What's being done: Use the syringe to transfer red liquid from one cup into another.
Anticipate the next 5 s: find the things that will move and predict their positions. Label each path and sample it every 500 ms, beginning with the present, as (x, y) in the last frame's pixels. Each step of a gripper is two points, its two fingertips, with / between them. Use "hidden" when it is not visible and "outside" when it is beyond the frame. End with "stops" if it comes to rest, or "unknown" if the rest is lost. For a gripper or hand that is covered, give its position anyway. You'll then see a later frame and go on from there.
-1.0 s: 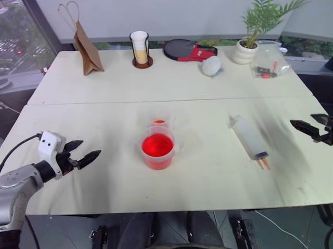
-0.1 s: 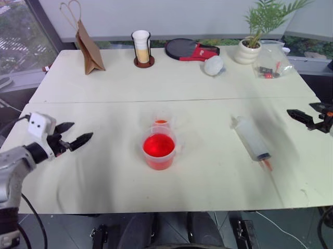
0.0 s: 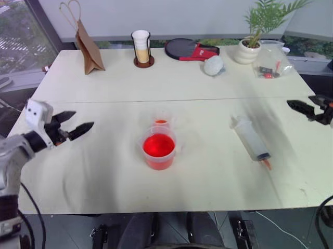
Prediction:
large clear syringe with orange tip: (251, 139) (251, 139) (251, 139) (253, 135) (197, 48) (174, 73) (162, 93) (150, 113) (150, 111) (151, 108) (157, 91)
left gripper: (76, 112)/(94, 122) (110, 103)/(119, 123) (134, 101)/(138, 127) (131, 103)/(138, 129) (116, 79)/(124, 103) (122, 71)/(130, 97) (130, 68)/(137, 96) (138, 65)/(144, 94) (145, 70)/(148, 84) (151, 72)/(150, 78) (135, 70)/(137, 79)
right gripper: (308, 96)/(287, 101) (273, 115)/(262, 119) (246, 132)/(242, 135) (240, 128)/(236, 132) (200, 25)/(186, 29) (177, 54)/(163, 62) (164, 77)/(150, 88) (150, 100)/(137, 114) (151, 98)/(138, 111) (153, 95)/(139, 108) (160, 80)/(145, 91)

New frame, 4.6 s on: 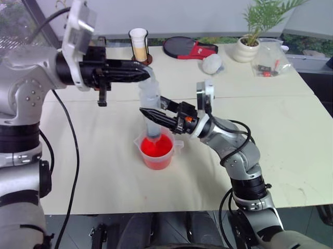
large clear syringe with orange tip: (151, 107) (158, 87) (166, 67) (164, 58) (155, 70) (155, 74) (155, 78) (157, 74) (188, 60) (231, 75) (241, 128)
left gripper: (150, 70)/(150, 77) (131, 71)/(133, 80) (112, 71)/(117, 83) (120, 45)/(127, 58) (138, 14)/(143, 28) (153, 29)/(153, 39) (150, 40)/(151, 47) (148, 45)/(151, 55) (137, 60)/(143, 77) (134, 95)/(139, 112) (159, 110)/(161, 129)
right gripper: (153, 95)/(139, 108) (161, 76)/(146, 87) (170, 57)/(153, 65) (169, 45)/(154, 51) (158, 62)/(144, 71) (157, 66)/(144, 77) (157, 68)/(144, 79) (160, 61)/(147, 70) (191, 46)/(178, 53) (231, 63)/(221, 67) (235, 115)/(229, 120)

